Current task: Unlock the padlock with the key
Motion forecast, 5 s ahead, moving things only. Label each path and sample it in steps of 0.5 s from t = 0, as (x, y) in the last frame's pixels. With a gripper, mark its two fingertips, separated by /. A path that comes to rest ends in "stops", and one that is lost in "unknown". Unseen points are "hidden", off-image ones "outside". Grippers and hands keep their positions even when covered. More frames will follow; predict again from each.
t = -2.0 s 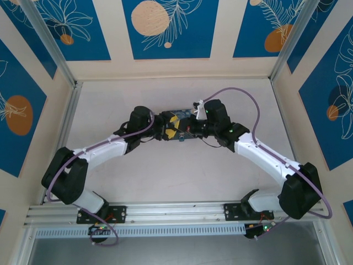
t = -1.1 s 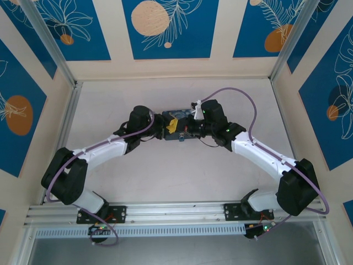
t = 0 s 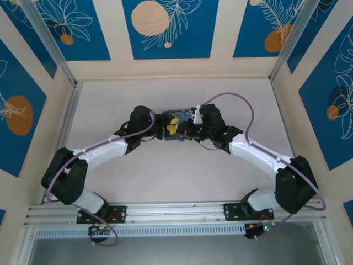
small metal key: (174, 128) (175, 130) (177, 129) (176, 128) (175, 127) (177, 127) (179, 127) (178, 123) (177, 116) (177, 111) (178, 111)
robot's left gripper: (178, 126)/(178, 120) (178, 124)/(178, 123) (177, 130)/(178, 121) (178, 129)/(179, 120) (178, 127)/(179, 122) (178, 125)/(179, 123) (178, 125)/(178, 125) (175, 119)/(175, 119) (175, 110)/(175, 110) (174, 106)/(174, 106) (176, 106)/(176, 106)
robot's right gripper: (176, 130)/(176, 130) (178, 132)/(179, 132) (182, 129)/(182, 129) (179, 127)/(180, 127) (177, 126)/(177, 126) (177, 127)/(177, 127) (180, 125)/(185, 129) (187, 123)/(193, 127) (185, 114)/(188, 117) (180, 110)/(182, 112) (179, 108)/(181, 110)

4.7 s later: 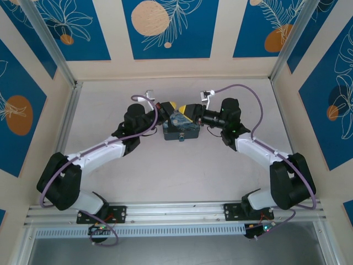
small metal key: (177, 110) (178, 111) (179, 111) (179, 111) (182, 108) (186, 109) (187, 113) (188, 113) (189, 113) (183, 115) (178, 116)
robot's left gripper: (175, 105)/(175, 105) (177, 107)/(177, 107) (178, 107)/(178, 107) (178, 108)/(178, 108) (181, 99)/(181, 99) (186, 106)/(186, 106) (188, 108)/(188, 108) (189, 109)/(189, 109) (190, 109)/(190, 109) (180, 110)/(189, 101) (172, 119)/(178, 111)
robot's right gripper: (180, 109)/(181, 111) (178, 108)/(180, 110) (178, 110)/(180, 111) (179, 112)/(181, 114) (185, 113)/(188, 113) (185, 119)/(189, 116) (183, 116)/(188, 113) (184, 116)/(187, 115) (186, 115)/(187, 115) (192, 114)/(193, 114) (195, 117)/(195, 117)

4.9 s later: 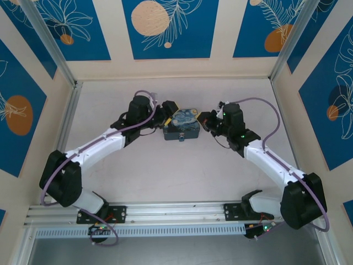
small metal key: (178, 116) (179, 117) (181, 117) (182, 118) (182, 119) (181, 118) (183, 113) (185, 111) stops
robot's left gripper: (173, 117)/(179, 108) (176, 115)/(179, 109) (178, 118)/(181, 113) (180, 118)/(182, 114) (181, 115)/(181, 114) (179, 117)/(179, 116) (180, 110)/(181, 110) (183, 108)/(183, 108) stops
robot's right gripper: (197, 117)/(197, 117) (192, 117)/(192, 117) (188, 113)/(188, 113) (186, 114)/(186, 114) (185, 114)/(185, 115) (195, 114)/(198, 122) (196, 107)/(199, 111) (187, 105)/(188, 108) (186, 108)/(187, 111) stops

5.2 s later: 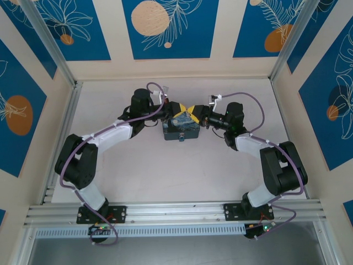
blue painted tin box: (181, 124) (181, 124) (181, 124) (181, 124) (181, 124) (181, 124) (181, 124) (182, 123) (186, 119) (188, 117) (189, 117)
small metal key: (187, 112) (187, 112) (187, 112) (187, 113) (188, 113) (195, 117) stops
robot's left gripper: (184, 109)/(184, 109) (184, 109)/(184, 109) (185, 110)/(185, 110) (185, 110)/(185, 110) (184, 110)/(184, 110) (169, 121)/(179, 115) (171, 146)/(186, 146) (173, 141)/(189, 143) (179, 132)/(193, 134) (186, 131)/(198, 132) (184, 132)/(196, 132)
robot's right gripper: (188, 109)/(189, 112) (188, 110)/(189, 111) (188, 110)/(188, 112) (188, 111)/(188, 112) (188, 111)/(188, 112) (198, 116)/(198, 116) (198, 120)/(198, 120) (195, 118)/(195, 118) (195, 115)/(195, 115) stops

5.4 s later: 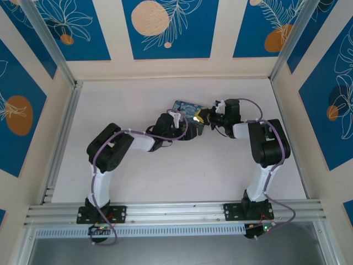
small metal key: (195, 118) (196, 118) (196, 118) (196, 118) (196, 118) (196, 118) (196, 118) (196, 117) (195, 128) (194, 141) (195, 127)
robot's left gripper: (187, 132)/(197, 132) (187, 133)/(196, 131) (186, 132)/(194, 129) (185, 134)/(193, 132) (187, 133)/(194, 132) (188, 133)/(191, 132) (188, 133)/(192, 132) (190, 132)/(191, 132) (188, 132)/(188, 132) (182, 134)/(182, 134) (174, 138)/(179, 136)
robot's right gripper: (196, 114)/(196, 114) (196, 114)/(196, 114) (196, 114)/(196, 114) (196, 114)/(196, 114) (196, 114)/(196, 114) (197, 113)/(197, 114) (197, 113)/(197, 114) (197, 113)/(197, 113) (200, 107)/(200, 107) (197, 136)/(197, 136) (198, 123)/(198, 123)

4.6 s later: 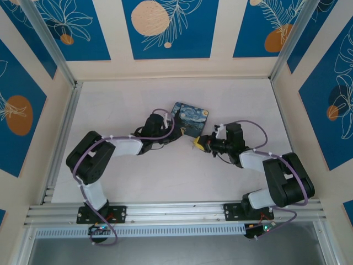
blue painted tin box: (188, 120) (188, 120) (189, 119) (192, 117) (193, 116) (194, 115) stops
small metal key: (193, 145) (196, 124) (197, 121) (197, 118) stops
robot's left gripper: (182, 133)/(182, 133) (169, 140)/(180, 137) (171, 135)/(184, 136) (182, 127)/(193, 129) (188, 129)/(198, 131) (191, 129)/(200, 129) (190, 129)/(197, 126) (193, 129)/(199, 125) (190, 128)/(195, 123) (193, 127)/(197, 123) (194, 125)/(198, 122)
robot's right gripper: (195, 141)/(195, 141) (200, 114)/(200, 114) stops

